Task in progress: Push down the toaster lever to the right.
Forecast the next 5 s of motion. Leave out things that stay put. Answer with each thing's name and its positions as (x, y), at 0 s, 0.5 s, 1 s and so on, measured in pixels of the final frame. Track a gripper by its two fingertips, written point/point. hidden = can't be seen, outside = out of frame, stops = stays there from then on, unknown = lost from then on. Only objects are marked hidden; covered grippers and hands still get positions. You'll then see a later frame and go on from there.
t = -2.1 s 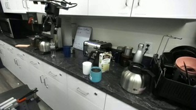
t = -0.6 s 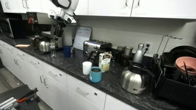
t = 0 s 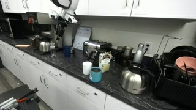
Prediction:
gripper: (58, 40)/(57, 35) (75, 41)/(76, 35) (81, 43)/(82, 37) (82, 43)/(84, 37) (87, 44)/(90, 39) (93, 43)/(95, 40) (94, 43)/(94, 43) (94, 45)/(94, 45) (95, 45)/(95, 45) (95, 46)/(95, 46) (96, 47)/(96, 47)

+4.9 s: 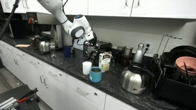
black toaster lever: (96, 48) (96, 49) (96, 49) (95, 51) (95, 52) (95, 53) (95, 54) (95, 54) (95, 54) (95, 53) (95, 52)
gripper: (96, 47)/(96, 47) (95, 47)/(95, 47) (95, 49)/(95, 49) (95, 51)/(95, 51) (95, 52)/(95, 52) (95, 52)/(95, 52) (94, 53)/(94, 53) (94, 53)/(94, 53) (94, 53)/(94, 52) (93, 52)/(93, 52) (93, 49)/(93, 49)

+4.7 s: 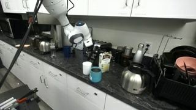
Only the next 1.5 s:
black toaster lever: (95, 53) (95, 51) (95, 50) (96, 48)
gripper: (93, 51)/(93, 51) (92, 46)/(92, 46) (82, 45)/(82, 44) (81, 46)/(82, 43)

